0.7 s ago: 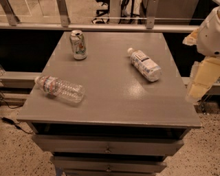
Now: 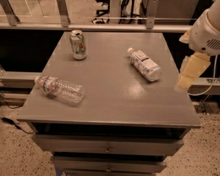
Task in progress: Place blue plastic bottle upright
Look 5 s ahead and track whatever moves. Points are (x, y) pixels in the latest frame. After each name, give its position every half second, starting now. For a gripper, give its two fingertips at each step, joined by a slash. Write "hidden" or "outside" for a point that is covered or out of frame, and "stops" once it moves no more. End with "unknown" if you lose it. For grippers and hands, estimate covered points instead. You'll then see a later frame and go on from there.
blue-labeled plastic bottle: (145, 65) (145, 65) (145, 65) (145, 65) (145, 65) (145, 65) (145, 65) (145, 65) (144, 59) (141, 50) (138, 42)
robot gripper with yellow fingers: (179, 89)/(180, 40) (164, 77)/(171, 38) (150, 64)/(161, 36) (137, 57)/(152, 36) (127, 61)/(144, 40) (120, 65)/(140, 45) (123, 69)/(144, 52) (129, 67)/(145, 57) (130, 59)/(141, 51) (127, 50)/(136, 40) (127, 43)/(135, 32)

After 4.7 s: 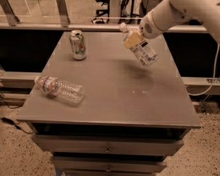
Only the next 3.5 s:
blue-labeled plastic bottle: (139, 45) (138, 40) (136, 35) (134, 34) (131, 39) (128, 44) (126, 49) (128, 50)
robot gripper with yellow fingers: (126, 46)/(134, 35) (127, 41)/(135, 31) (127, 36)/(135, 26) (127, 34)/(135, 24) (125, 41)/(132, 29) (122, 47)/(129, 34) (120, 51)/(127, 37) (122, 53)/(129, 40)

